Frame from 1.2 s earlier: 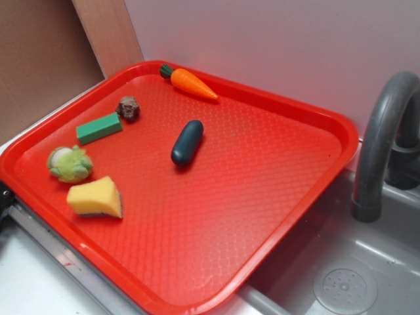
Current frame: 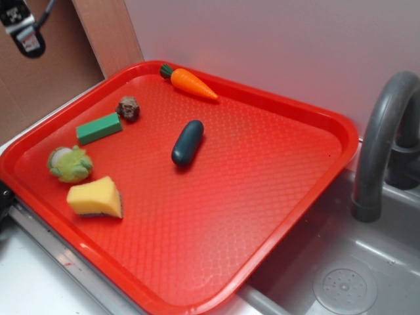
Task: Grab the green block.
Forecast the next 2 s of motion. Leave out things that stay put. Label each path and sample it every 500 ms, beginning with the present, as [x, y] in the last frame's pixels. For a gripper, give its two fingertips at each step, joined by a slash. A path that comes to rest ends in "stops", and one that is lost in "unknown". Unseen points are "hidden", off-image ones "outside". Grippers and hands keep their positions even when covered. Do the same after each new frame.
green block: [99, 129] [99, 129] [100, 126] [99, 124] [89, 114]
black robot gripper: [35, 56]/[23, 34] [70, 104]/[56, 79] [104, 135]/[90, 112] [112, 137]/[101, 120] [105, 124]/[97, 110]

